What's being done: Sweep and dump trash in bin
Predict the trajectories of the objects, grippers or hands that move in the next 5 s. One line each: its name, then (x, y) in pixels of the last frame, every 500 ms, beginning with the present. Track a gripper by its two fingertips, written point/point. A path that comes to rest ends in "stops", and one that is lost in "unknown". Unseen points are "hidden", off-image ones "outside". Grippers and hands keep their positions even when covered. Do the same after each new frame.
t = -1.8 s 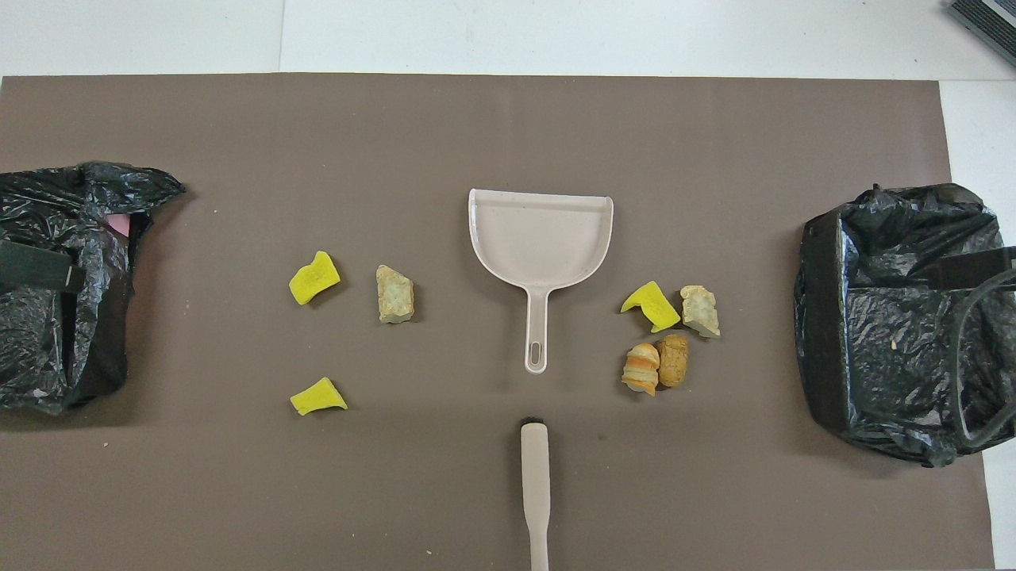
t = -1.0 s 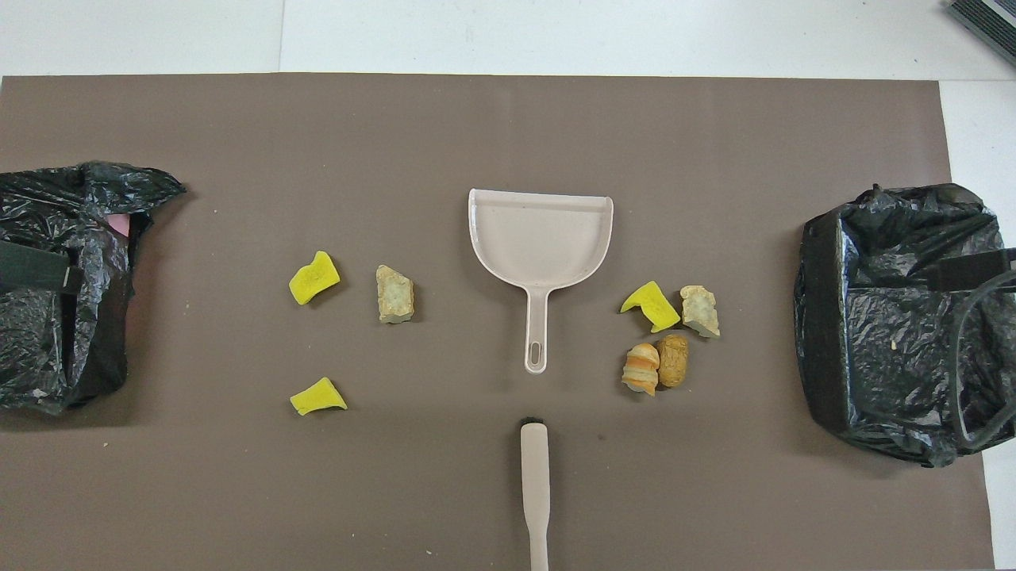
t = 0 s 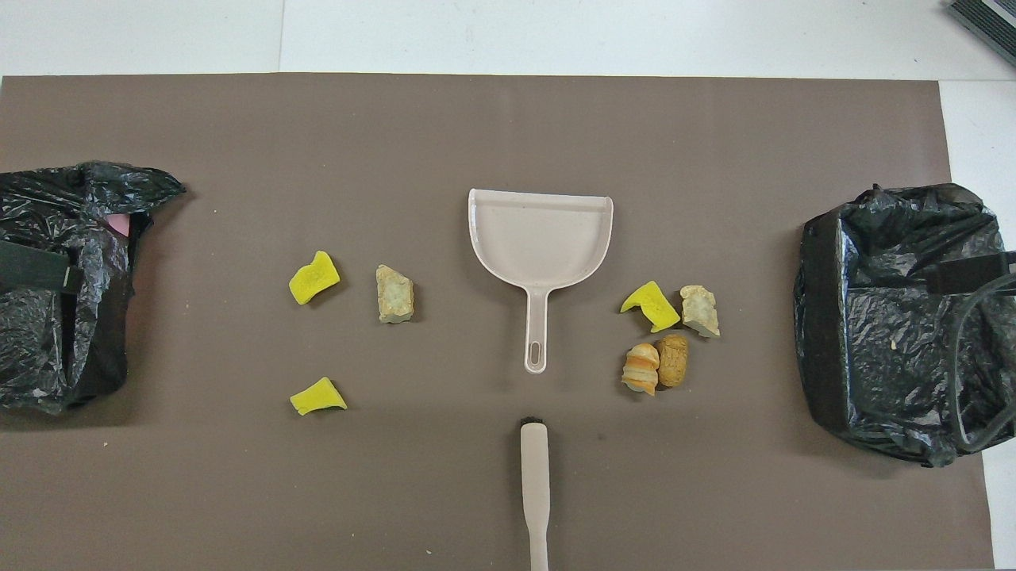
beige hand brush: (537, 500) (537, 500) (537, 500) (537, 500) (537, 500) (537, 500) (537, 500) (537, 500) (537, 500) (527, 504) (468, 498)
robot's left gripper: (69, 279)/outside (82, 283)/outside (93, 295)/outside (208, 350)/(117, 328) (388, 427)/(306, 404) (502, 522)/(427, 502) (560, 569)/(494, 563) (566, 565)/(504, 558) (565, 563)/(511, 556) (534, 565)/(517, 563) (482, 558)/(464, 558)
robot's right gripper: outside/(935, 281) outside/(935, 281) outside/(935, 281) outside/(935, 281) outside/(934, 283) outside/(932, 306) (875, 290)/(791, 297) (677, 279)/(605, 277) (584, 298)/(521, 296) (569, 328)/(511, 328) (563, 330)/(516, 329)

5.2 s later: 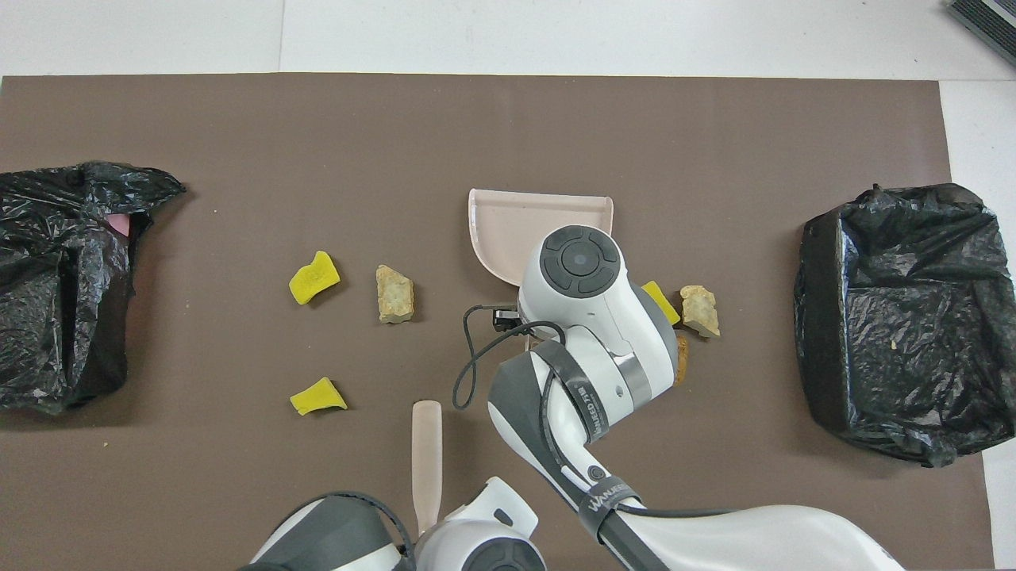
beige dustpan: (540, 257) (547, 243) (568, 236) (566, 263) (547, 285) (527, 302) (512, 309) stops
beige hand brush: (427, 490) (330, 467) (304, 471) (315, 457) (331, 416) (335, 376) (345, 350) (358, 347) (438, 370) (453, 341) (380, 300)
yellow sponge scrap: (314, 278) (314, 278) (314, 278) (314, 278) (316, 275) (323, 266) (342, 250) (358, 237) stops
yellow sponge scrap: (317, 397) (317, 397) hidden hidden hidden (352, 319) (364, 317) (386, 319) (453, 320) hidden (430, 332)
tan pastry chunk: (395, 293) (395, 293) (395, 293) (395, 293) (395, 293) (395, 293) (398, 293) (404, 295) hidden (479, 289) (481, 292)
robot's left gripper: (436, 548)/(417, 550) (351, 507)/(332, 513) (321, 496)/(304, 507) (357, 459)/(346, 474) (376, 404)/(368, 420) (365, 367)/(354, 380) (368, 371)/(353, 378) (375, 375)/(359, 379) (447, 406)/(430, 405) (474, 379)/(455, 378) (387, 339)/(369, 337)
robot's right gripper: (561, 331)/(517, 329) (561, 315)/(541, 315) (631, 307)/(611, 315) (666, 286)/(658, 306) (632, 297)/(628, 317) (613, 312)/(609, 331) (594, 321)/(590, 340) stops

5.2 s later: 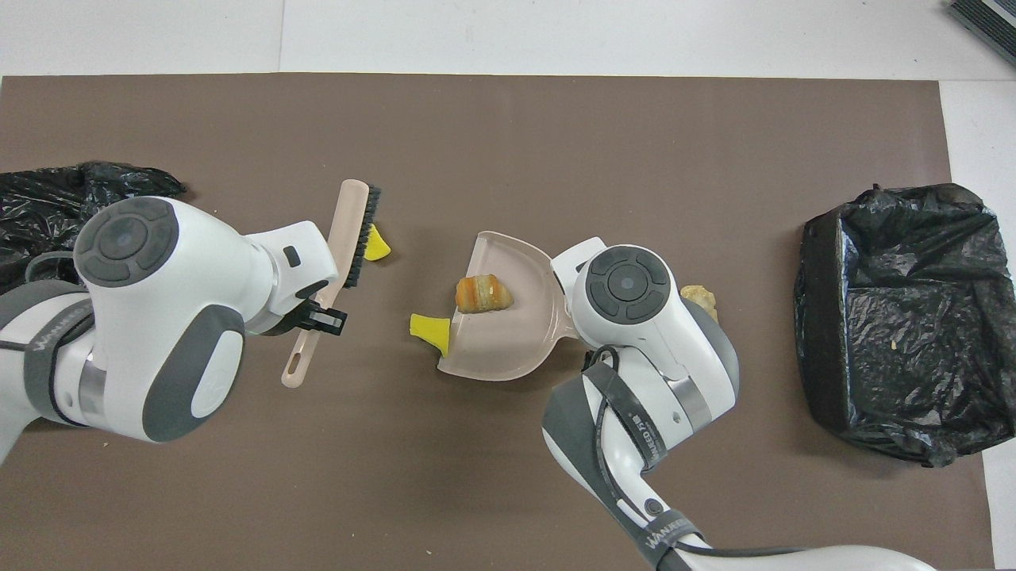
beige dustpan: (519, 311) (518, 312) (518, 312) (518, 312) (518, 312) (518, 312) (526, 304) (588, 283) (722, 261) (946, 281) (1013, 322)
beige hand brush: (332, 279) (273, 274) (274, 279) (331, 308) (408, 355) (448, 384) (434, 396) (431, 431) (457, 480) stops
yellow sponge scrap: (364, 238) (364, 238) (368, 249) (399, 283) (460, 316) (492, 330) (491, 319) (546, 297) (670, 276) (887, 307) (977, 346)
yellow sponge scrap: (430, 332) (429, 332) (429, 332) (429, 333) (479, 345) (514, 353) (519, 343) (574, 322) (698, 307) (921, 332) (1006, 370)
tan pastry chunk: (483, 293) (482, 294) (481, 295) (481, 295) (498, 293) (511, 292) (520, 283) (582, 258) (717, 234) (936, 253) (1010, 291)
robot's left gripper: (327, 320)/(310, 315) (243, 301)/(230, 290) (248, 304)/(236, 293) (312, 340)/(299, 330) (420, 399)/(405, 393) (458, 412)/(442, 410) (450, 426)/(433, 428) (444, 458)/(427, 461) (471, 520)/(454, 523) (470, 539)/(454, 542) (474, 535)/(444, 537)
robot's right gripper: (601, 326)/(596, 345) (599, 327)/(594, 346) (599, 327)/(594, 345) (598, 326)/(593, 345) (598, 326)/(593, 345) (598, 326)/(593, 345) (600, 325)/(595, 344) (658, 306)/(650, 325) (830, 305)/(818, 327) outside outside

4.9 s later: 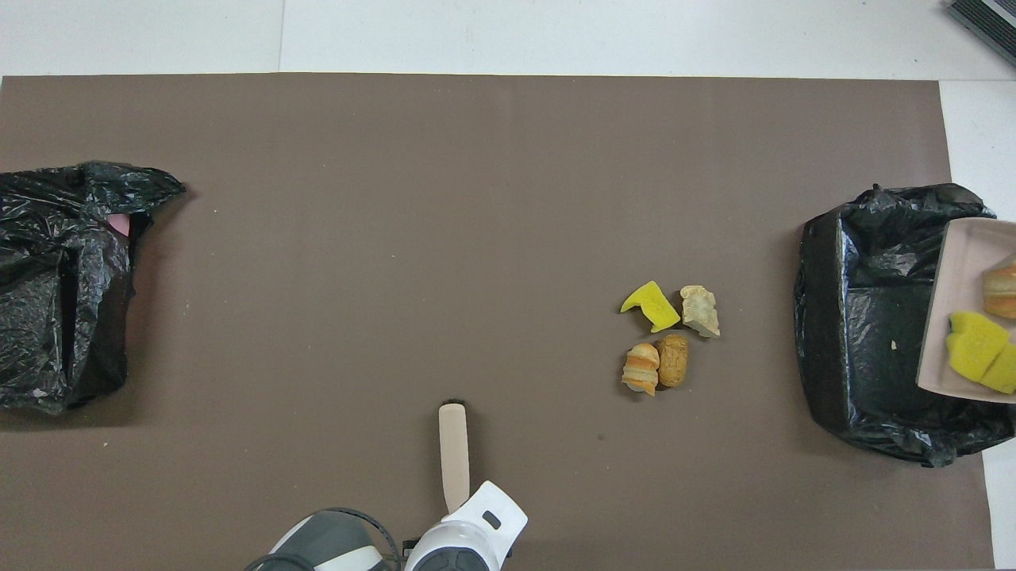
beige dustpan: (1013, 320) (1014, 332) (1014, 343) (1009, 331) (1014, 340) (1014, 341) (941, 312) (764, 266) (607, 223) (520, 215) (456, 230)
yellow sponge scrap: (975, 344) (989, 360) (1004, 376) (921, 382) (921, 378) (922, 377) hidden (922, 377) stops
yellow sponge scrap: (1006, 370) hidden hidden (968, 371) (967, 361) (963, 355) hidden hidden (962, 354) stops
tan pastry chunk: (1010, 289) (1011, 303) (1013, 316) (876, 301) stops
robot's left gripper: (471, 537)/(448, 539) (490, 470)/(427, 472) (425, 347)/(352, 345) (256, 293)/(171, 284) (151, 281)/(57, 276) (112, 272)/(18, 262) (109, 284)/(15, 272) (109, 285)/(15, 273) (97, 285)/outside stops
robot's right gripper: outside outside outside outside outside outside outside (863, 331)/(842, 350) (655, 306)/(632, 314) (524, 290)/(503, 292) (473, 298)/(453, 299)

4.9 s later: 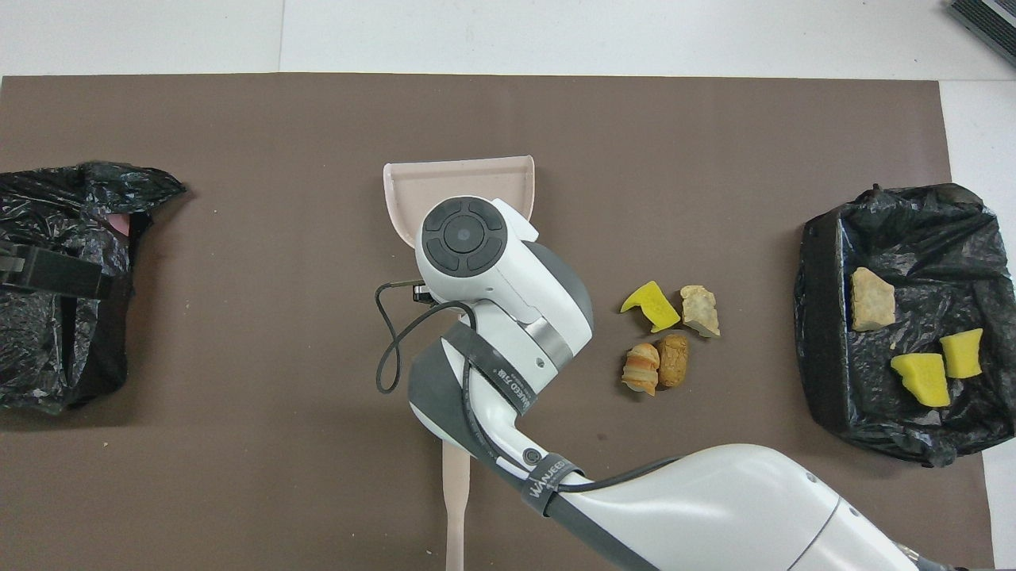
beige hand brush: (456, 487) (456, 487) (456, 487) (456, 487) (456, 487) (456, 487) (456, 487) (456, 487) (458, 484) (494, 456) (600, 421)
robot's left gripper: (99, 286)/outside (100, 286)/(1, 273) (101, 286)/(1, 273) (108, 280)/(9, 266) (252, 256)/(166, 244) (383, 252)/(308, 247) (482, 296)/(420, 291) (486, 309)/(427, 304) (483, 310)/(425, 305) (481, 308)/(430, 304) (482, 300)/(438, 297)
robot's right gripper: (477, 298)/(457, 299) (461, 307)/(440, 308) (493, 293)/(443, 299) (501, 345)/(434, 354) (498, 494)/(430, 509) (496, 564)/outside (490, 537)/(428, 547) (483, 548)/(426, 560) (473, 551)/(456, 554) (502, 521)/(484, 523) (618, 488)/(598, 489)

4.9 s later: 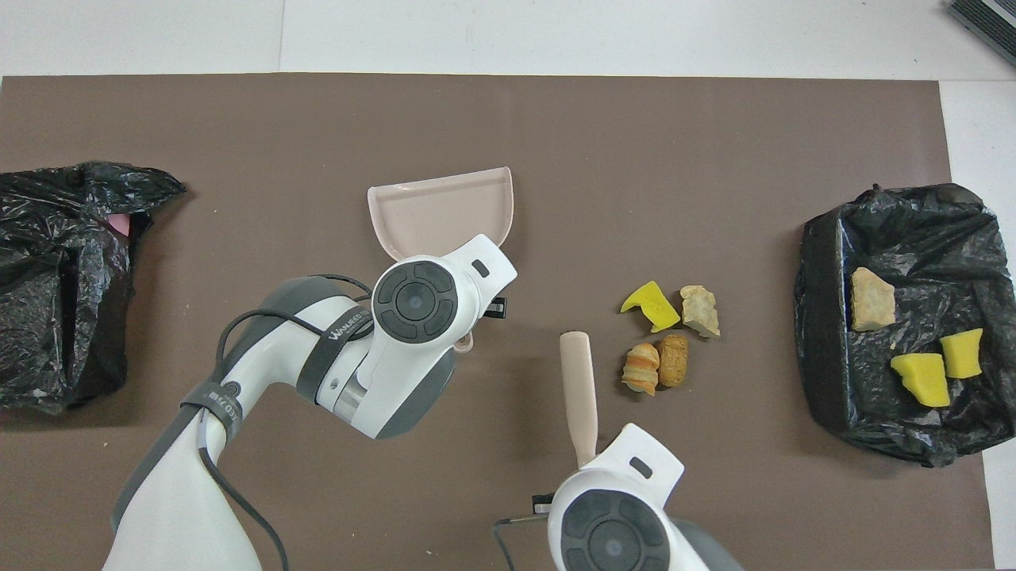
beige dustpan: (444, 238) (452, 239) (463, 234) (463, 225) (448, 275) (454, 312) (471, 321) (482, 329) (486, 337) stops
beige hand brush: (583, 428) (709, 371) (768, 337) (746, 337) (711, 347) (766, 382) (718, 396) (658, 398) (591, 389) (599, 377) (656, 370)
yellow sponge scrap: (651, 305) (651, 305) (651, 305) (650, 305) (625, 305) (625, 305) (618, 300) (604, 283) (584, 255) (573, 239) (573, 239)
pale pastry chunk: (700, 311) (700, 311) (700, 311) (698, 311) (665, 314) (665, 314) (657, 312) (630, 302) (586, 285) (561, 277) (560, 279)
striped mini croissant: (641, 368) (641, 368) (641, 368) (641, 368) (640, 371) (640, 371) (631, 374) (599, 379) (546, 384) (511, 386) (502, 384)
brown bread roll: (673, 360) (673, 360) (673, 360) (673, 360) (671, 363) (671, 363) (662, 363) (624, 357) (560, 345) (527, 336) (529, 335)
robot's left gripper: (482, 302)/(435, 299) (479, 305)/(439, 301) (470, 299)/(449, 297) (442, 292)/(422, 284) (389, 322)/(377, 304) (380, 341)/(373, 320) (396, 346)/(392, 324) (404, 352)/(401, 331) (405, 358)/(403, 337) stops
robot's right gripper: (601, 496)/(581, 497) (742, 423)/(722, 427) (824, 381)/(805, 386) (774, 381)/(758, 387) (736, 395)/(718, 398) (787, 440)/(767, 441) (741, 457)/(722, 457) (663, 449)/(647, 449) (562, 438)/(546, 436) (596, 457)/(578, 456) (737, 385)/(720, 393)

